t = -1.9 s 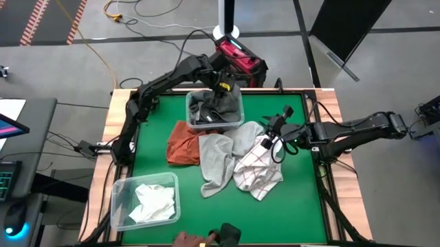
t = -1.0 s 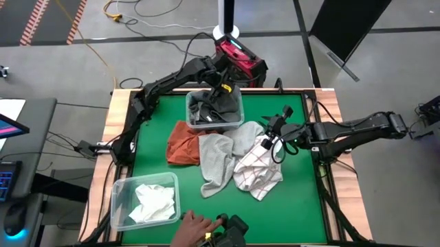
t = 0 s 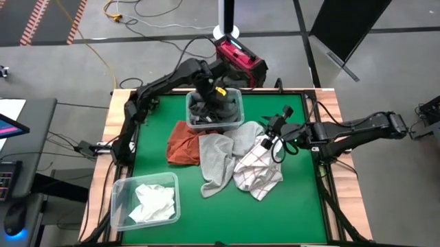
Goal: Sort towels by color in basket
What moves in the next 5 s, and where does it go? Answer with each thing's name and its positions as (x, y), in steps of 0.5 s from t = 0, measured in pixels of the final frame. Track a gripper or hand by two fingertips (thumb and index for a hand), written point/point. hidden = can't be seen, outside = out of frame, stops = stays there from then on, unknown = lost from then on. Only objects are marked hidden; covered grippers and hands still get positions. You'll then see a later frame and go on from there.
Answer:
human hand: outside (205, 246)/(214, 241) outside outside outside outside outside outside outside (155, 245)/(159, 237) (162, 246)/(168, 237)
robot's left gripper: (217, 111)/(217, 111) (223, 112)/(223, 112) (220, 117)/(220, 117) (221, 119)/(220, 122) (220, 114)/(218, 120) (222, 106)/(220, 113) (219, 104)/(217, 111) (213, 103)/(212, 109) (208, 86)/(208, 91) (199, 96)/(200, 99) (201, 102)/(201, 103)

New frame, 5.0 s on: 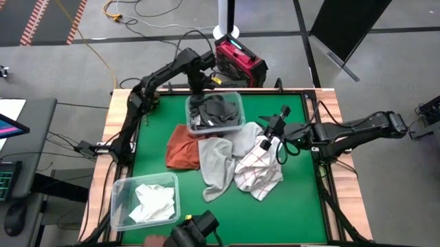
human hand: (162, 246)/(168, 237) (162, 245)/(167, 237) (166, 246)/(173, 241) (166, 246)/(173, 242) (173, 244)/(181, 234) outside (199, 246)/(209, 242) outside outside outside (191, 245)/(183, 235)
robot's left gripper: (201, 102)/(201, 103) (204, 98)/(204, 99) (206, 97)/(206, 98) (205, 96)/(205, 100) (207, 82)/(207, 89) (215, 109)/(211, 114) (215, 112)/(212, 116) (208, 105)/(206, 109) (207, 109)/(205, 113) (220, 96)/(218, 100) (224, 106)/(224, 106)

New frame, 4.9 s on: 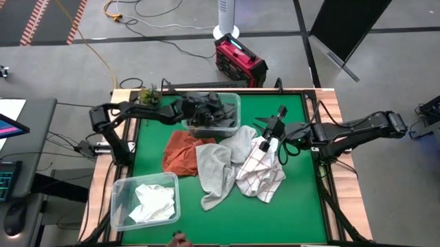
robot's left gripper: (224, 105)/(223, 106) (225, 98)/(225, 98) (221, 104)/(221, 104) (216, 99)/(216, 99) (222, 95)/(222, 95) (219, 113)/(219, 113) (226, 96)/(226, 96) (233, 131)/(233, 131) (222, 161)/(222, 161) (219, 173)/(219, 173) (203, 168)/(203, 168)
robot's right gripper: (252, 123)/(255, 118) (252, 123)/(255, 118) (252, 123)/(255, 118) (251, 124)/(254, 119) (251, 124)/(254, 119) (251, 124)/(254, 119) (252, 124)/(254, 119) (252, 124)/(255, 119) (250, 129)/(253, 124) (249, 142)/(252, 137) (238, 151)/(240, 146)

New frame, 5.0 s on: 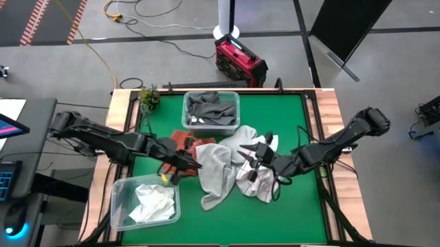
orange towel: (183, 153) (183, 153) (183, 153) (183, 153) (183, 153) (183, 153) (183, 154) (183, 154) (184, 153) (199, 137) (216, 112)
robot's left gripper: (203, 168)/(203, 168) (194, 161)/(194, 164) (196, 150)/(195, 155) (187, 148)/(187, 154) (188, 147)/(188, 155) (187, 146)/(185, 153) (185, 153)/(179, 157) (184, 154)/(177, 156) (180, 156)/(180, 156) (193, 139)/(193, 139) (207, 96)/(207, 96)
robot's right gripper: (238, 151)/(240, 146) (226, 173)/(229, 165) (226, 155)/(230, 145) (240, 146)/(246, 137) stops

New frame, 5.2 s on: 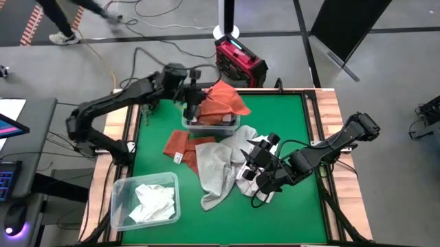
orange towel: (221, 103) (220, 105) (218, 107) (218, 108) (217, 108) (216, 109) (215, 111) stops
human hand: outside outside outside outside outside outside (194, 246)/(203, 241) (195, 246)/(203, 242) (204, 246)/(215, 242) stops
robot's left gripper: (211, 96)/(211, 96) (207, 105)/(207, 105) (205, 106)/(204, 108) (202, 97)/(198, 103) (201, 94)/(198, 101) (223, 99)/(220, 104) (215, 114)/(212, 116) (218, 100)/(216, 102) (221, 116)/(218, 117) (223, 104)/(221, 106) (226, 110)/(224, 112)
robot's right gripper: (241, 149)/(247, 140) (241, 149)/(247, 140) (241, 144)/(246, 135) (240, 135)/(246, 127) (245, 129)/(251, 121) (247, 133)/(252, 125) stops

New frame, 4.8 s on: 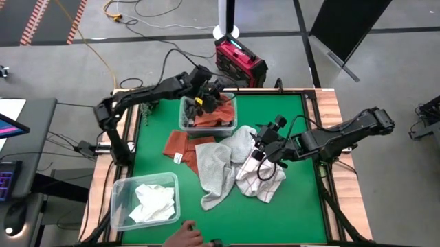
clear plastic basket: (208, 115) (208, 115) (208, 114) (208, 114) (208, 113) (207, 115) (207, 117) (205, 118) (204, 118) (202, 119) (201, 121)
dark gray towel: (208, 113) (208, 113) (208, 112) (208, 111) (208, 110) (207, 113) (206, 115) (204, 116) (203, 117) (201, 118) (201, 120)
orange towel: (213, 113) (213, 113) (213, 113) (214, 112) (214, 110) (213, 114) (212, 116) (210, 117) (210, 117) (208, 119) (207, 121)
robot's left gripper: (226, 102)/(224, 104) (226, 115)/(224, 117) (224, 99)/(223, 102) (220, 101)/(220, 101) (217, 115)/(217, 115) (220, 106)/(220, 106) (211, 111)/(211, 111) (208, 115)/(208, 115) (209, 104)/(209, 104) (198, 116)/(198, 116) (204, 106)/(204, 106)

